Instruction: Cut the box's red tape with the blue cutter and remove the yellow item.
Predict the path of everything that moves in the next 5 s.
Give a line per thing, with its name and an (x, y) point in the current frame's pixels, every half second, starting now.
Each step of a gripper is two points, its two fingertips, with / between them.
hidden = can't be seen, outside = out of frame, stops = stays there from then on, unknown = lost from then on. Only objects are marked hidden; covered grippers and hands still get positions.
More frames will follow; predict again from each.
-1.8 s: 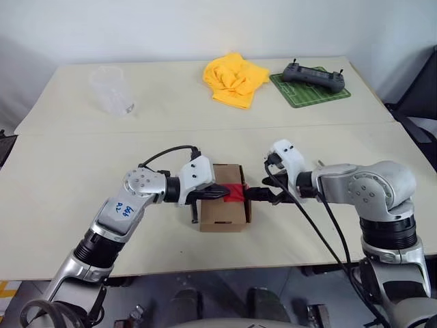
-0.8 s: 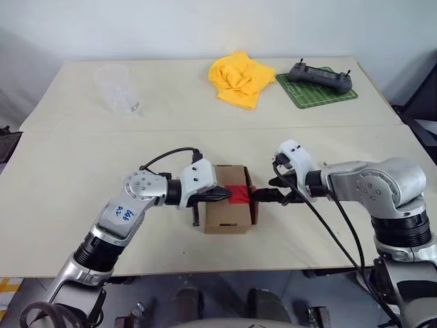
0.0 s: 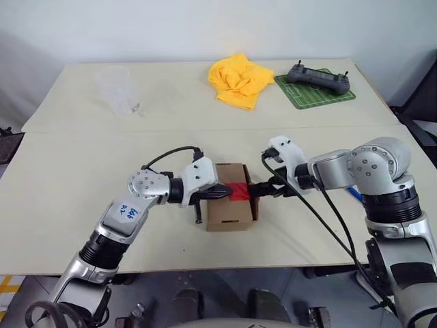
cardboard box with red tape: (231, 197) (235, 198) (237, 199) (234, 200) (234, 200) (234, 200) (235, 200) (235, 200) (235, 200) (235, 200) (240, 196)
right gripper: (247, 191)/(250, 187) (256, 193)/(258, 190) (275, 192)/(276, 189) (276, 183)/(277, 182) (256, 188)/(260, 184) (258, 188)/(273, 174) (251, 195)/(266, 183) (261, 193)/(276, 177) (262, 195)/(271, 187) (251, 198)/(255, 195) (252, 195)/(254, 193)

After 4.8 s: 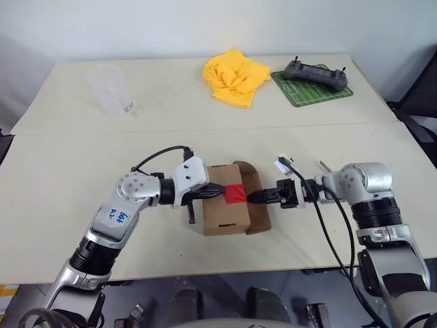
cardboard box with red tape: (235, 200) (249, 192) (262, 184) (278, 174) (291, 166) (294, 166) (291, 166) (290, 168) (288, 169) (293, 167) (291, 171)
left gripper: (225, 190)/(224, 188) (236, 187)/(234, 185) (246, 185)/(245, 183) (258, 180)/(257, 178) (268, 180)/(267, 178) (269, 182)/(267, 180) (262, 181)/(261, 179) (291, 166)/(289, 163) (292, 168)/(290, 165) (280, 170)/(278, 168) (260, 179)/(258, 177)
right gripper: (247, 199)/(248, 197) (261, 190)/(263, 188) (275, 181)/(277, 179) (292, 168)/(294, 166) (303, 157)/(305, 155) (303, 153)/(305, 151) (298, 151)/(301, 149) (291, 152)/(294, 150) (287, 153)/(290, 151) (302, 149)/(305, 147) (315, 152)/(318, 150)

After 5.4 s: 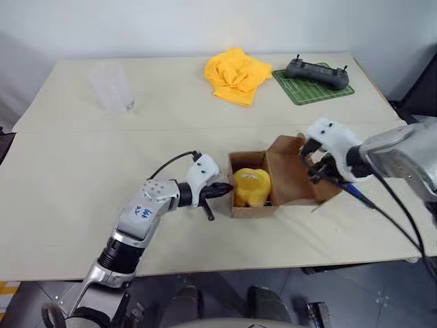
cardboard box with red tape: (278, 178) (278, 180) (294, 169) (288, 174) (290, 176) (291, 177) (292, 180) (294, 184) stops
yellow plush toy: (252, 188) (255, 191) (260, 192) (255, 197) (261, 202) (268, 206) (268, 206) (269, 206) (268, 208) stops
left gripper: (234, 187)/(231, 185) (236, 193)/(230, 184) (191, 195)/(178, 167) (144, 228)/(125, 206) (155, 214)/(135, 191) (165, 201)/(145, 177) (221, 203)/(205, 176) (281, 217)/(268, 187) (280, 216)/(266, 188) (246, 213)/(234, 183) (189, 215)/(180, 181)
right gripper: (309, 172)/(313, 169) (297, 182)/(314, 166) (320, 174)/(338, 144) (313, 179)/(329, 150) (305, 173)/(324, 139) (296, 167)/(318, 129) (296, 168)/(320, 135) (295, 170)/(321, 143) (320, 153)/(344, 126) (338, 160)/(354, 129) (344, 201)/(345, 158)

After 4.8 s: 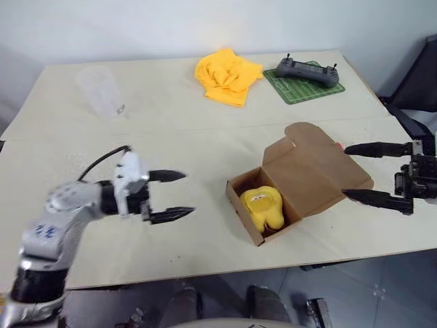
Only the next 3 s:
cardboard box with red tape: (294, 184) (300, 184) (300, 184) (303, 179) (289, 180) (273, 181) (257, 182)
yellow plush toy: (262, 208) (267, 208) (268, 208) (270, 194) (239, 182) (189, 191) (139, 200)
left gripper: (195, 208)/(186, 176) (201, 220)/(189, 188) (285, 213)/(270, 190) (278, 193)/(270, 181) (242, 177)/(235, 164) (185, 184)/(173, 168) (128, 192)/(111, 172)
right gripper: (341, 191)/(344, 151) (346, 216)/(346, 169) (343, 238)/(346, 189) (340, 232)/(347, 185) (325, 221)/(334, 176) (302, 213)/(309, 171) (278, 206)/(283, 165)

